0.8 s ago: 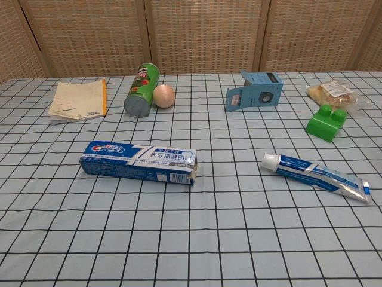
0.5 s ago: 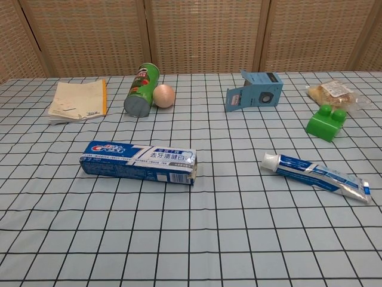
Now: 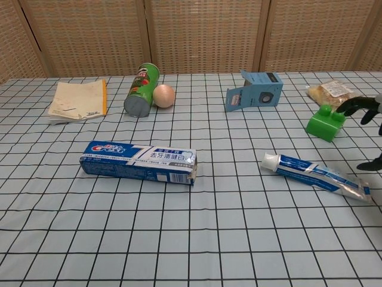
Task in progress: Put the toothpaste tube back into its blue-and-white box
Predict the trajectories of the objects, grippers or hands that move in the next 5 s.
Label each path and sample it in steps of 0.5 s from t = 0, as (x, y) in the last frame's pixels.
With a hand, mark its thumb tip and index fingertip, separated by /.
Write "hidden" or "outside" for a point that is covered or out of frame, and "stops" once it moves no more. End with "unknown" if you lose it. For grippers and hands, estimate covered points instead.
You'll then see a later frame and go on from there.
blue-and-white toothpaste box: (138, 163) (138, 163) (138, 163) (138, 163) (138, 163) (138, 163) (138, 163) (137, 164) (134, 164) (133, 139) (134, 108)
toothpaste tube with white cap: (316, 176) (316, 176) (316, 176) (320, 174) (324, 170) (329, 153) (335, 123) (344, 113) (353, 109) (358, 94) (357, 49)
left robot hand: outside outside outside outside outside outside (58, 163)/(100, 104) (108, 180)/(142, 140) (120, 178)/(138, 147) (122, 157)/(131, 123) (126, 132)/(126, 92)
right robot hand: (358, 167)/(337, 111) (325, 183)/(309, 138) (323, 187)/(310, 152) (324, 187)/(317, 159) (325, 183)/(324, 160) (332, 166)/(328, 142) (346, 139)/(338, 114) (356, 130)/(349, 103) (366, 126)/(359, 99) (374, 110)/(365, 82) (381, 80)/(372, 53)

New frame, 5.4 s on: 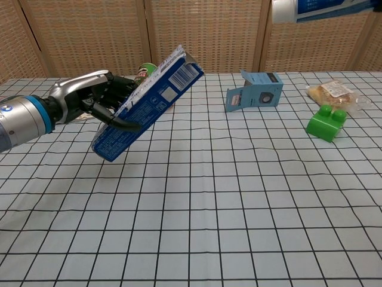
blue-and-white toothpaste box: (147, 103) (181, 81) (187, 65) (195, 68) (208, 75) (223, 76) (211, 54) (193, 27) (177, 61) (149, 118) (128, 161)
toothpaste tube with white cap: (341, 2) (329, 0) (318, 0) (308, 0) (286, 19) (260, 39) hidden hidden hidden hidden hidden
left robot hand: (140, 127)/(139, 88) (171, 111)/(167, 68) (176, 96)/(171, 50) (182, 100)/(178, 54) (194, 107)/(191, 61) (208, 113)/(202, 68) (202, 83)/(189, 45) (192, 44)/(169, 14) (166, 80)/(156, 46) (137, 135)/(137, 101) (119, 171)/(128, 135)
right robot hand: outside outside outside outside (317, 16)/(291, 0) (303, 9)/(281, 0) outside outside outside outside outside

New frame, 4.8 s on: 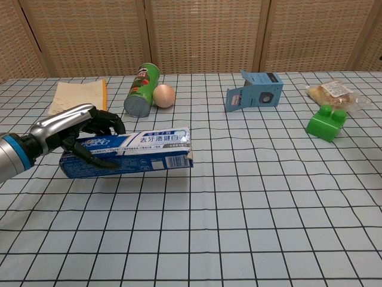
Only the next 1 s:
blue-and-white toothpaste box: (127, 153) (130, 173) (130, 173)
left robot hand: (118, 166)/(123, 135) (121, 177)/(137, 135) (82, 137)/(98, 65)

